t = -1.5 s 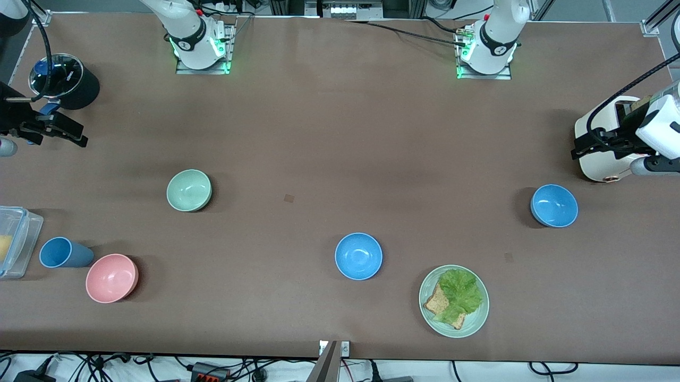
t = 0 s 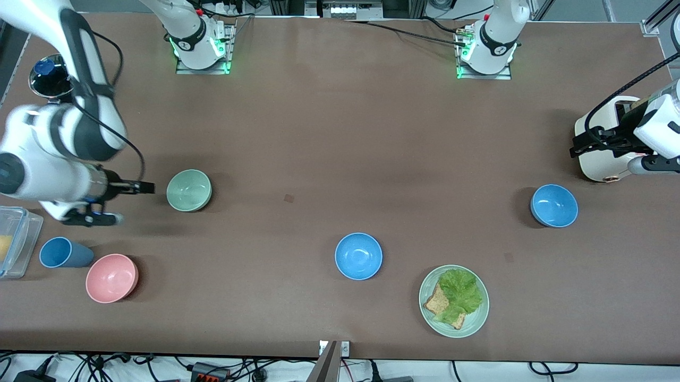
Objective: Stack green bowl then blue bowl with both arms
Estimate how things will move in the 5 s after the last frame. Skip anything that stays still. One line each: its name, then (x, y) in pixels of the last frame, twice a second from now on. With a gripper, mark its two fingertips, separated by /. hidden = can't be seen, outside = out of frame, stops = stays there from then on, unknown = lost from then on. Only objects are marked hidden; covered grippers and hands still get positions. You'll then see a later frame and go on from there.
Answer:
green bowl: (189, 190) (189, 190) (189, 190) (191, 192) (223, 194) (282, 181) (321, 170) (329, 170) stops
robot's left gripper: (573, 154)/(612, 154) (571, 154)/(610, 154) (571, 154)/(610, 154) (571, 153)/(610, 154) (571, 153)/(610, 154) (570, 153)/(610, 154) (570, 153)/(610, 154) (571, 153)/(610, 154) (571, 153)/(610, 154) (570, 157)/(609, 159) (577, 175)/(613, 176)
robot's right gripper: (121, 189)/(152, 190) (148, 197)/(176, 197) (159, 195)/(180, 194) (170, 193)/(171, 193) (195, 196)/(197, 195) (266, 183)/(267, 182) (299, 170)/(300, 170) (308, 173)/(311, 172) (285, 182)/(309, 179) (206, 195)/(241, 196) (122, 198)/(157, 203)

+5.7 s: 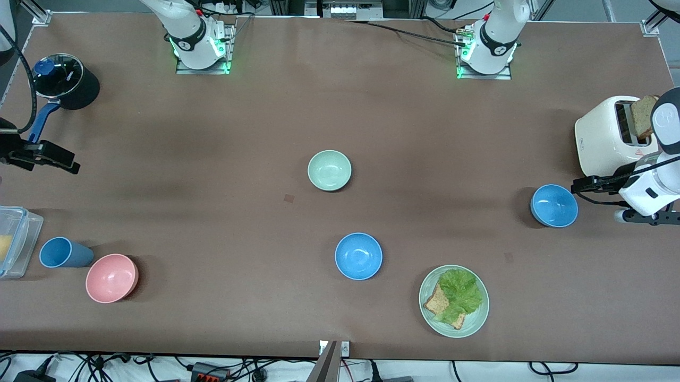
blue bowl: (554, 206) (554, 206) (554, 206) (554, 206) (554, 206) (554, 206) (554, 206) (545, 200) (535, 193) (524, 185) (459, 178)
robot's left gripper: (574, 189)/(608, 191) (576, 190)/(610, 192) (577, 198)/(611, 200) (570, 203)/(601, 206) (562, 200)/(590, 203) (559, 201)/(584, 204) (560, 201)/(577, 203) (566, 203)/(570, 203) (569, 201)/(570, 201) (554, 189)/(556, 189) (468, 172)/(470, 172)
robot's right gripper: (35, 167)/(77, 170) (29, 151)/(72, 153) (47, 138)/(87, 140) (45, 140)/(85, 142) (47, 142)/(87, 144) (47, 142)/(87, 144) (47, 142)/(87, 143) (47, 142)/(87, 144) (52, 142)/(92, 144) stops

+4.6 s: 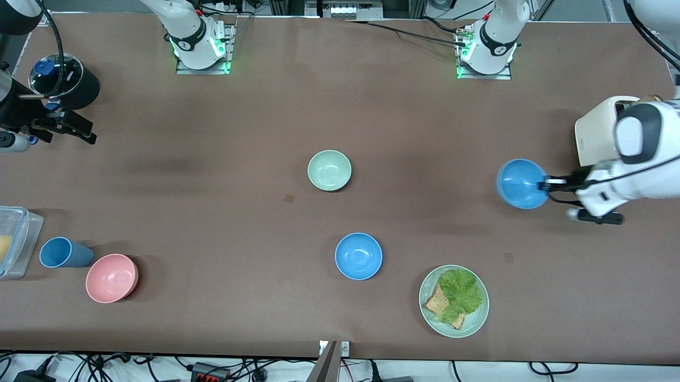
blue bowl: (522, 184) (439, 176) (370, 168) (346, 162) (343, 164) (340, 167) (337, 168) (335, 168) (332, 168) stops
robot's left gripper: (539, 186)/(541, 187) (453, 169)/(454, 169) (380, 161)/(381, 161) (358, 151)/(360, 150) (350, 152)/(351, 151) (353, 157)/(354, 156) (352, 160)/(353, 159) (348, 159)/(349, 158) (348, 159)/(349, 158) (346, 163)/(350, 160) (353, 171)/(357, 167)

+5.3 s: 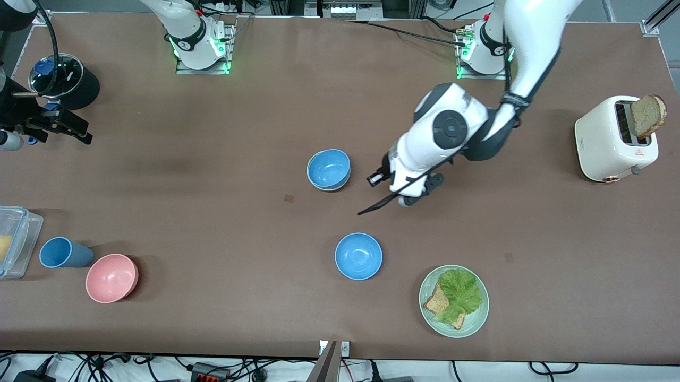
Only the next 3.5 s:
robot's left gripper: (373, 179)/(379, 175) (415, 190)/(431, 185) (468, 202)/(500, 200) (516, 197)/(549, 199) (542, 183)/(580, 186) (552, 169)/(592, 170) (560, 143)/(601, 145) (562, 140)/(603, 143)

